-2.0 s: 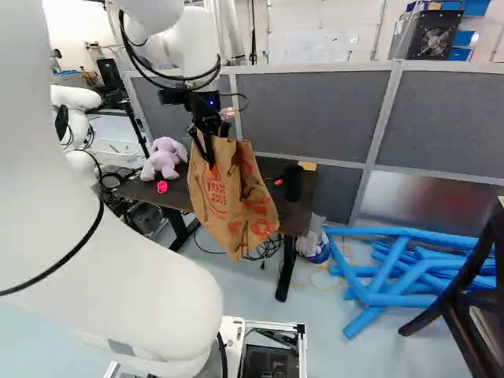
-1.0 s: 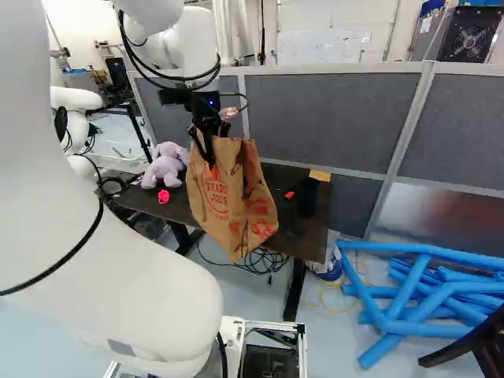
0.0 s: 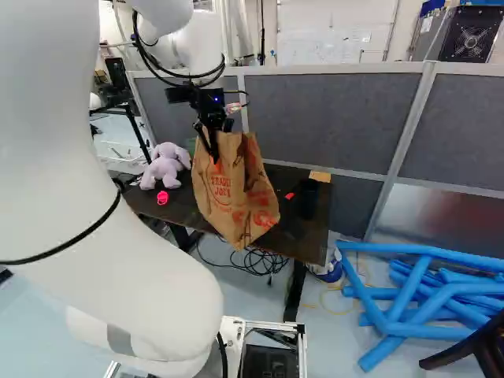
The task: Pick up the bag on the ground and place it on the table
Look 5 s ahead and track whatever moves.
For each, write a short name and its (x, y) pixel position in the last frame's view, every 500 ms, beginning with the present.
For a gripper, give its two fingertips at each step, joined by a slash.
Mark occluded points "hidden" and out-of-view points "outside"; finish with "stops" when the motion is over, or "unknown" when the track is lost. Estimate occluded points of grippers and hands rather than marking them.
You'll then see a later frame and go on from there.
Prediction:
brown Trader Joe's paper bag: (234, 187) (238, 182) (240, 176) (234, 172) (227, 169) (229, 171) (232, 174) (234, 177) stops
black gripper with orange fingertips: (219, 172)/(223, 169) (223, 167)/(227, 164) (224, 162)/(228, 159) (220, 158)/(224, 155) (214, 155)/(218, 152) (218, 159)/(222, 155) (222, 162)/(225, 159) (223, 164)/(230, 160) (214, 163)/(236, 155) (209, 162)/(241, 151) (206, 159)/(241, 148)

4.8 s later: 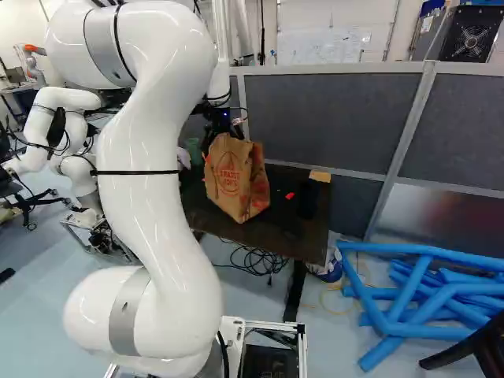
brown Trader Joe's paper bag: (236, 179) (236, 179) (236, 180) (236, 180) (236, 180) (236, 180) (237, 176) (239, 172) (242, 164) (244, 157) (247, 149)
black gripper with orange fingertips: (206, 161)/(243, 150) (205, 156)/(240, 145) (203, 151)/(237, 141) (199, 145)/(233, 138) (196, 138)/(231, 131) (194, 133)/(231, 126) stops

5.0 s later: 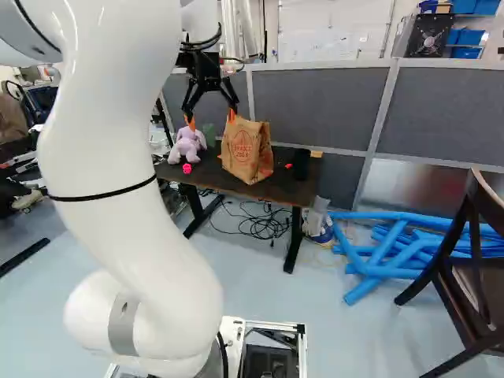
black gripper with orange fingertips: (194, 132)/(232, 124) (194, 132)/(232, 124) (194, 132)/(232, 124) (195, 134)/(233, 125) (199, 138)/(236, 127) (204, 146)/(240, 131) (209, 153)/(244, 137) (213, 161)/(249, 146) (217, 168)/(253, 155) (217, 175)/(254, 165) (213, 182)/(253, 173)

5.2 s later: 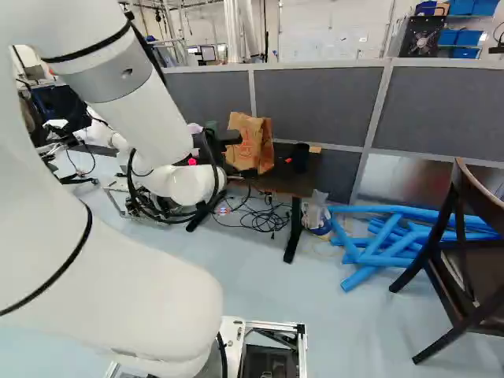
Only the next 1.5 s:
black gripper with orange fingertips: (212, 184)/(252, 176) (209, 188)/(250, 181) (207, 191)/(249, 185) (206, 192)/(248, 186)

